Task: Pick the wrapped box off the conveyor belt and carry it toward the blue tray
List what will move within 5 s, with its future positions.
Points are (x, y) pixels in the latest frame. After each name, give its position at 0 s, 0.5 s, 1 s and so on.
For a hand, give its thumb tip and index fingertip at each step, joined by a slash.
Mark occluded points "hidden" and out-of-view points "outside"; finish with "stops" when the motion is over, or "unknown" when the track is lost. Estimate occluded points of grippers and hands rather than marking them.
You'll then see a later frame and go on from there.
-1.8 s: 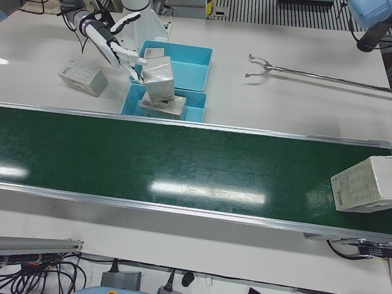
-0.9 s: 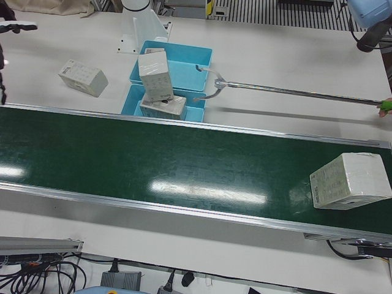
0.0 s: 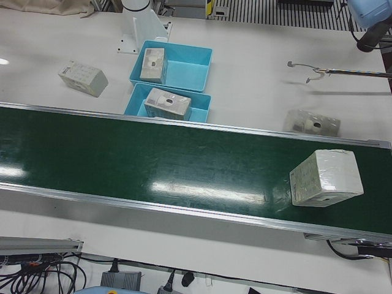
plastic-wrapped white box: (325, 178) (312, 176) (298, 175) (285, 173) (272, 172) (259, 170) (245, 168) (232, 167) (218, 166) (204, 164) (190, 163)
plastic-wrapped white box: (312, 124) (332, 133) hidden hidden hidden hidden hidden hidden hidden hidden hidden
plastic-wrapped white box: (168, 105) (168, 105) (167, 106) (166, 106) hidden hidden hidden (375, 135) stops
metal reacher tool with green handle: (342, 72) (308, 86) (286, 97) (287, 101) (310, 96) (332, 91) (329, 77) (320, 61) (310, 68) (300, 83) (291, 95)

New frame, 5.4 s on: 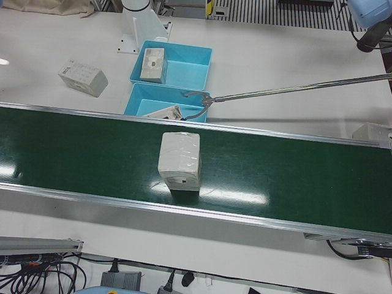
plastic-wrapped white box: (179, 161) (167, 159) (154, 158) (142, 157) (130, 155) (119, 154) (107, 152) (95, 151) (84, 150) (72, 148) (60, 147)
plastic-wrapped white box: (375, 135) (375, 135) (375, 135) (375, 135) (375, 128) (375, 116) (374, 104) hidden hidden hidden hidden
plastic-wrapped white box: (163, 119) (162, 117) (180, 115) (283, 112) (332, 114) (342, 120) (352, 125) (361, 128) (367, 130) stops
plastic-wrapped white box: (154, 66) (154, 66) (154, 66) (154, 66) (154, 66) (154, 66) (154, 66) (154, 66) (156, 66) (162, 68) (169, 69)
blue plastic tray: (167, 106) (161, 106) (157, 106) (163, 105) stops
metal reacher tool with green handle: (288, 90) (286, 92) (292, 91) (332, 77) (346, 71) (341, 72) (335, 73) (304, 71) (279, 67) (278, 61) (277, 56)
human hand on the right: outside outside (380, 74)/(386, 86) outside outside outside outside outside (367, 71)/(364, 87) (372, 60)/(368, 79) (378, 50)/(372, 71)
human hand on the left: outside outside outside outside outside outside (380, 123)/(364, 132) (382, 123)/(371, 129) (384, 124)/(377, 127) stops

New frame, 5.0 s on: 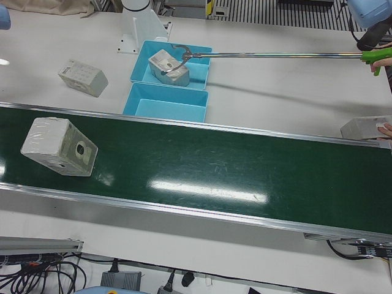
plastic-wrapped white box: (59, 147) (49, 145) (38, 144) (28, 142) (19, 141) (10, 140) (3, 138) (2, 133) (6, 125) (39, 96) (72, 67)
plastic-wrapped white box: (367, 130) (369, 131) (371, 133) (373, 134) (372, 134) (371, 134) (372, 134) (381, 136) (389, 138) stops
plastic-wrapped white box: (169, 69) (222, 81) (274, 92) (320, 102) (335, 108) (350, 113) (365, 118) (377, 120) (388, 123) stops
metal reacher tool with green handle: (277, 56) (304, 67) (332, 78) (352, 86) (342, 81) (333, 77) (325, 73) stops
human hand on the left: (385, 124)/(378, 128) outside outside outside outside outside (380, 116)/(369, 102) outside outside outside outside

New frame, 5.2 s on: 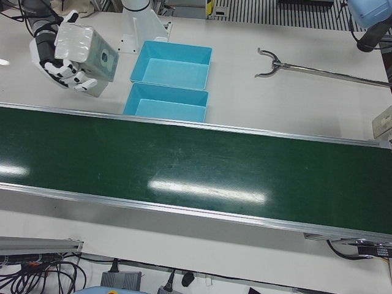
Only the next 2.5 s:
plastic-wrapped white box: (86, 54) (115, 72) (143, 90) (167, 106) (175, 110) (175, 110)
plastic-wrapped white box: hidden hidden hidden (388, 182) (381, 179) (372, 177)
black and white robot hand: (76, 13)/(83, 72) (94, 15)/(94, 79) (112, 16)/(104, 87) (124, 15)/(111, 91) (106, 3)/(96, 85) (28, 35)/(2, 80)

